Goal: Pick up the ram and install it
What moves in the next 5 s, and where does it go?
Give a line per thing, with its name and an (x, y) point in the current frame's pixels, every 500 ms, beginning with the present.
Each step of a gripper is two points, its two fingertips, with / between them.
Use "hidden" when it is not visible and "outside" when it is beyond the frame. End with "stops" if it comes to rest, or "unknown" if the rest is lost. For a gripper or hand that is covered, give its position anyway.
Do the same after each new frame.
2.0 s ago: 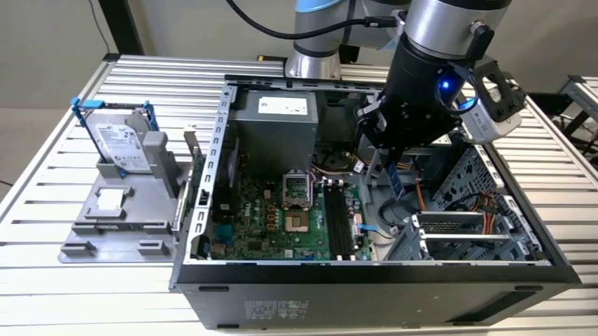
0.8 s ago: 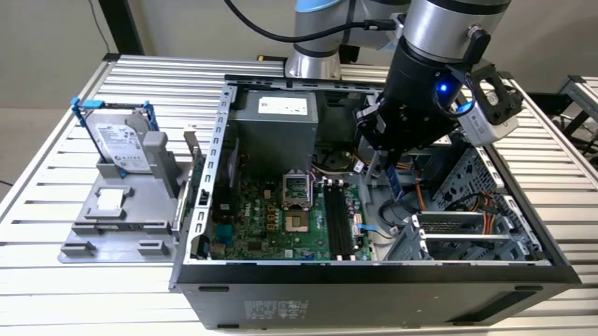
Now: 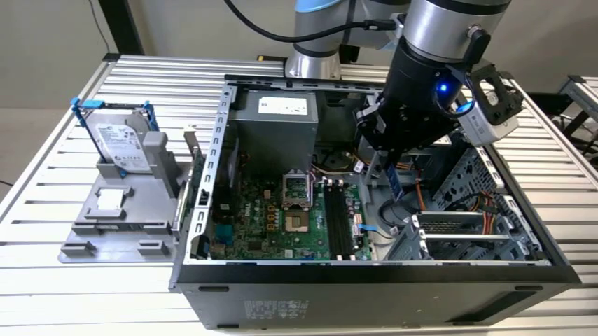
blue RAM stick: (391, 176) (388, 180) (385, 184) (380, 187) (373, 190) (370, 193) (368, 195) (366, 198) (364, 201) (362, 204) (360, 207)
gripper: (387, 164)/(387, 164) (386, 167)/(386, 167) (384, 171)/(384, 171) (377, 175)/(377, 175) (370, 178)/(370, 178) (368, 182)/(368, 182) (366, 185)/(366, 185) (365, 186)/(365, 186) (364, 189)/(364, 189) (362, 193)/(362, 193) (360, 196)/(360, 196)

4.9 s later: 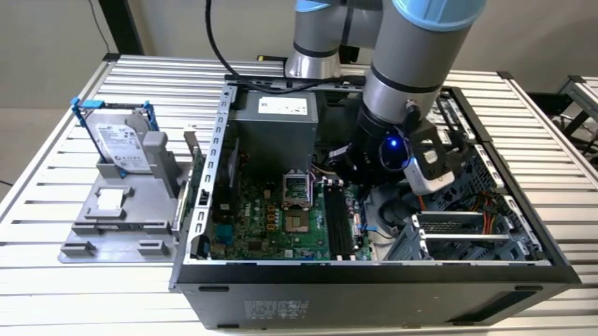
blue RAM stick: (361, 206) (360, 210) (360, 214) (360, 215) (359, 217) (357, 219) (355, 221) stops
gripper: (360, 195)/(360, 195) (359, 200)/(359, 200) (358, 203)/(358, 203) (358, 206)/(358, 206) (356, 207)/(356, 207) (355, 210)/(355, 210) (353, 210)/(353, 210) stops

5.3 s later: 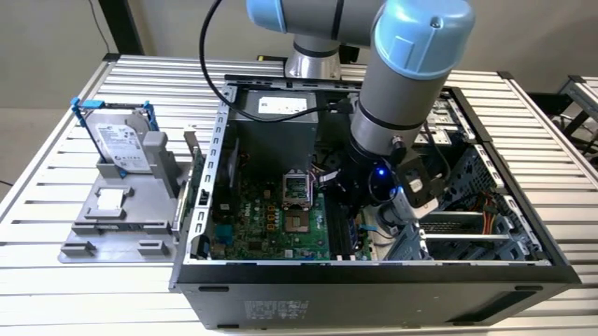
gripper: (350, 214)/(350, 214) (350, 214)/(350, 214) (349, 215)/(349, 215) (349, 215)/(349, 215) (349, 215)/(349, 215) (349, 215)/(349, 215) (348, 218)/(348, 218) (348, 217)/(348, 217) (376, 213)/(325, 211) (380, 205)/(327, 203) (381, 203)/(327, 201)

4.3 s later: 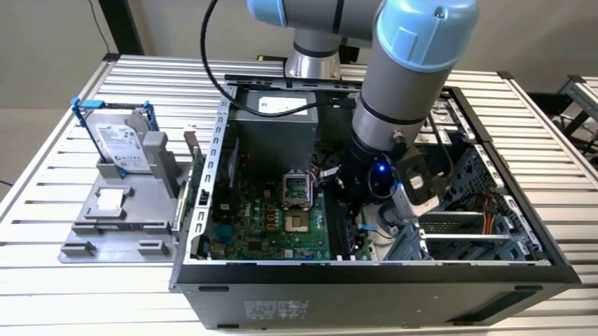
gripper: (378, 209)/(326, 206) (381, 203)/(327, 201) (352, 207)/(352, 207) stops

